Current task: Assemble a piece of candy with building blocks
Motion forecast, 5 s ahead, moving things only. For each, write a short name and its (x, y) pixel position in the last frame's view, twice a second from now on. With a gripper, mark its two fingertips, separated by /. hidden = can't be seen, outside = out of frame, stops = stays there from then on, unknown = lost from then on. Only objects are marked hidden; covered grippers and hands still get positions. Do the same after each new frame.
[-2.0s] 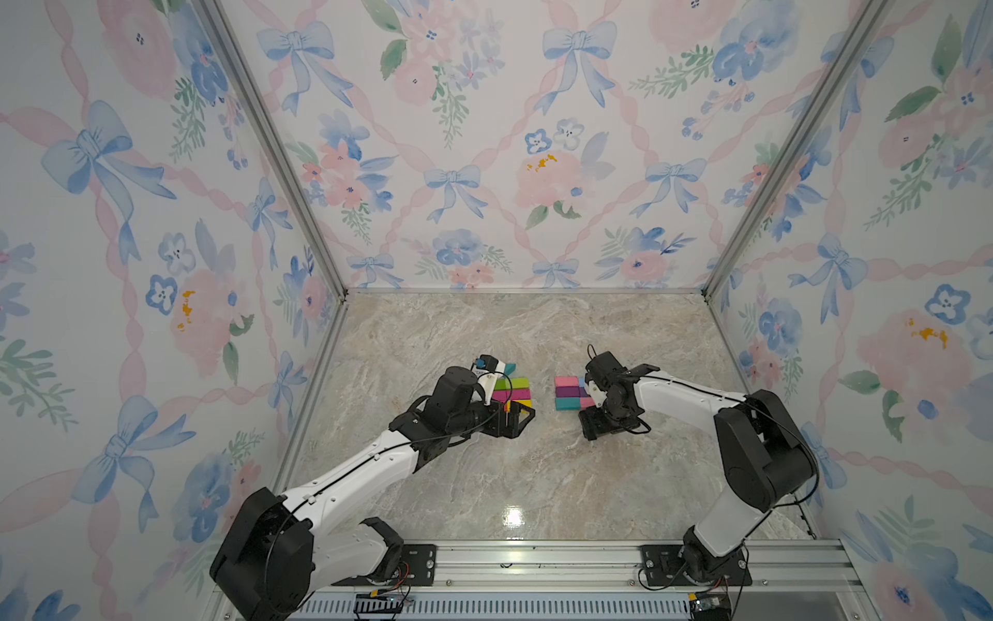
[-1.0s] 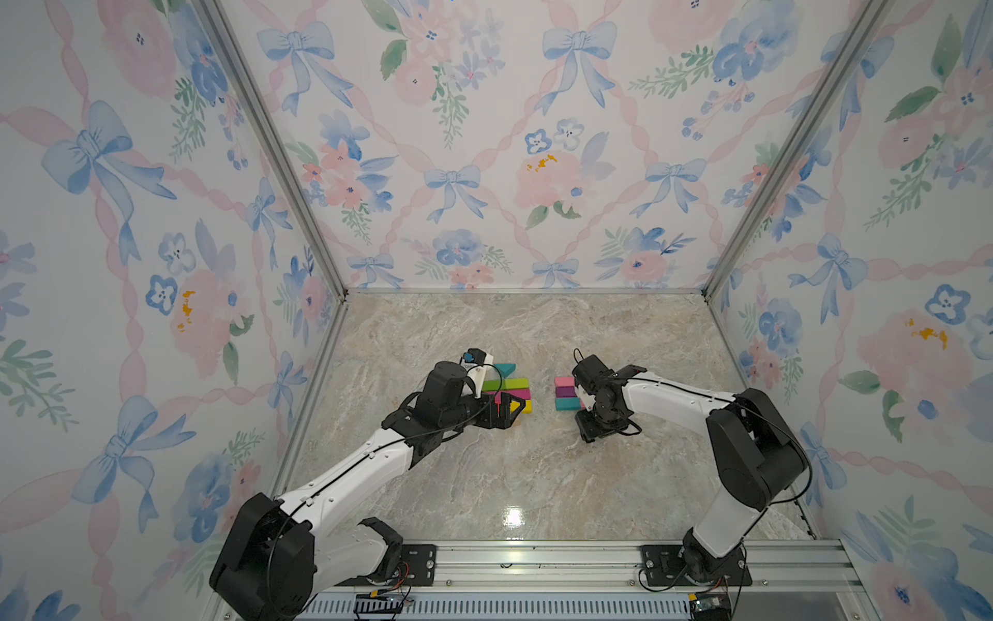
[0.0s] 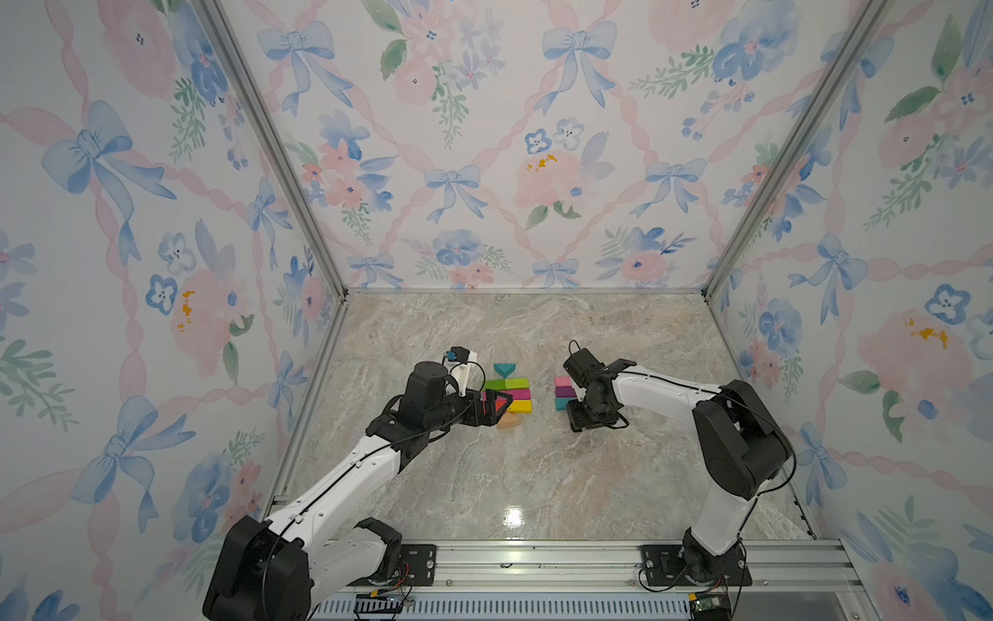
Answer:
robot's left gripper: (481, 395)/(512, 399) (481, 395)/(511, 399) (480, 394)/(510, 398) (480, 395)/(510, 398) (447, 386)/(481, 383) (375, 411)/(413, 395) (362, 442)/(397, 418) (380, 458)/(413, 433) (385, 462)/(412, 439) (386, 457)/(401, 444) (392, 456)/(403, 448)
robot's right gripper: (572, 427)/(594, 423) (571, 425)/(592, 421) (570, 422)/(592, 419) (566, 419)/(593, 415) (561, 418)/(598, 411) (523, 437)/(554, 424) (516, 446)/(543, 430) (529, 429)/(554, 416) (540, 420)/(566, 408) (541, 421)/(567, 409) (549, 421)/(575, 408)

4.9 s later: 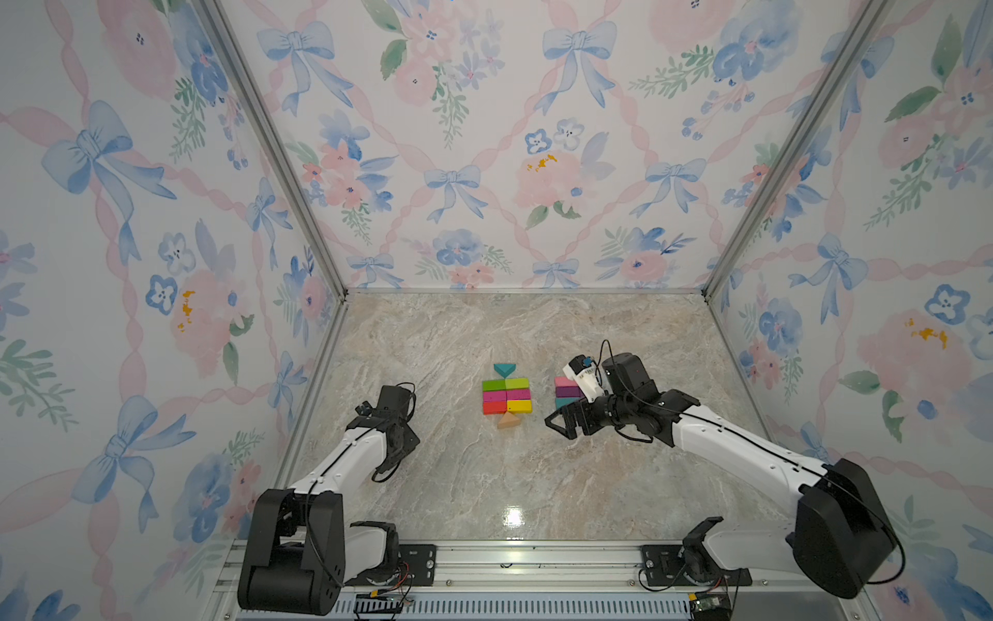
robot's left gripper: (391, 457)/(402, 448) (390, 453)/(405, 441) (408, 442)/(419, 437) (473, 431)/(485, 432) (512, 455)/(522, 464) (529, 461)/(538, 471) (534, 462)/(544, 475) (524, 445)/(552, 471) (457, 407)/(493, 411) (444, 408)/(478, 406) (446, 409)/(480, 406)
robot's right gripper: (547, 421)/(572, 409) (553, 421)/(580, 408) (564, 422)/(593, 409) (599, 411)/(632, 406) (623, 404)/(657, 407) (626, 406)/(661, 412) (623, 407)/(657, 413) (617, 411)/(651, 416) (540, 457)/(574, 444) (515, 468)/(549, 450) (519, 473)/(546, 453)

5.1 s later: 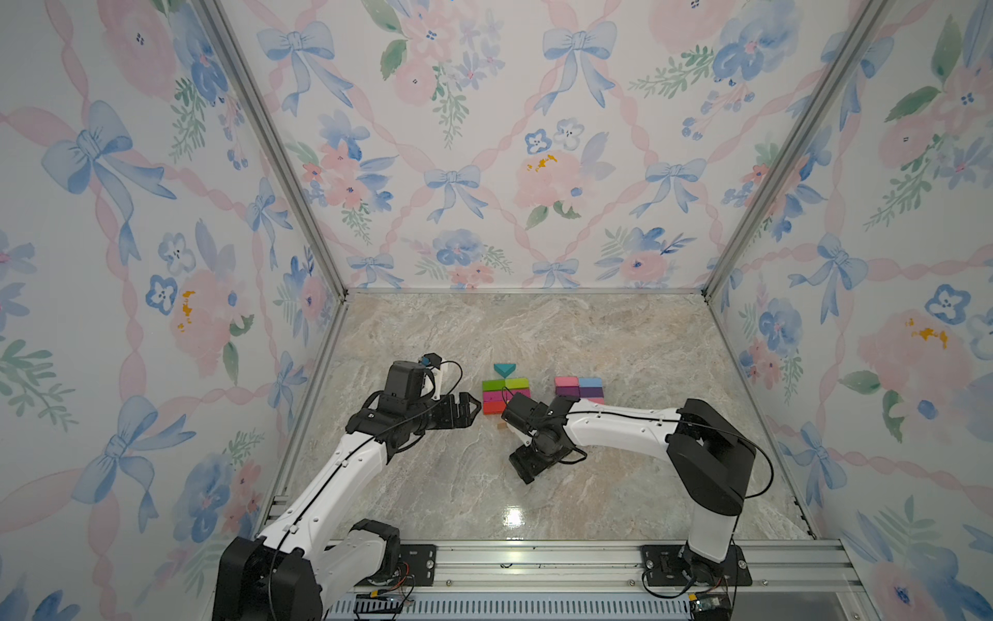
robot's left gripper: (447, 408)/(480, 406) (447, 413)/(480, 410) (447, 413)/(480, 410) (449, 411)/(482, 408) (480, 405)/(514, 410) stops
robot's right gripper: (521, 476)/(547, 456) (520, 477)/(543, 458) (522, 473)/(540, 459) (545, 431)/(565, 422) (565, 363)/(585, 361) (565, 366)/(584, 364) (566, 368)/(585, 366) (567, 372)/(587, 370) (567, 371)/(587, 370) (566, 369)/(586, 369) (559, 366)/(588, 365)

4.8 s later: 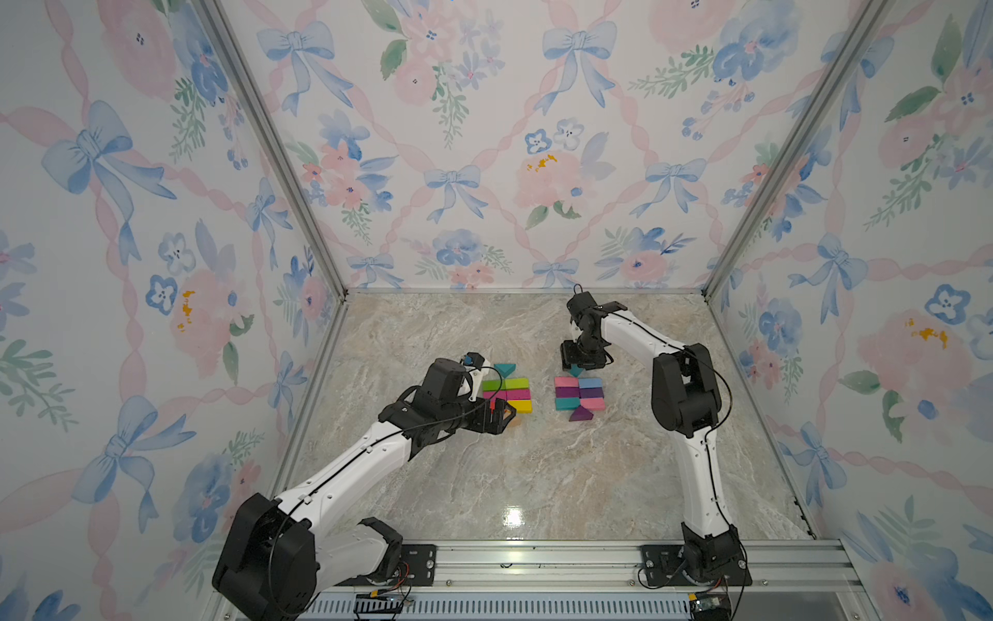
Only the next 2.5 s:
robot's left gripper: (482, 406)/(515, 412) (477, 402)/(511, 408) (431, 354)/(473, 358) (384, 376)/(426, 368) (376, 382)/(416, 374) (378, 379)/(418, 371)
robot's right gripper: (564, 368)/(586, 368) (560, 365)/(593, 363) (619, 371)/(660, 366) (642, 399)/(681, 401) (641, 379)/(678, 380) (635, 369)/(673, 369)

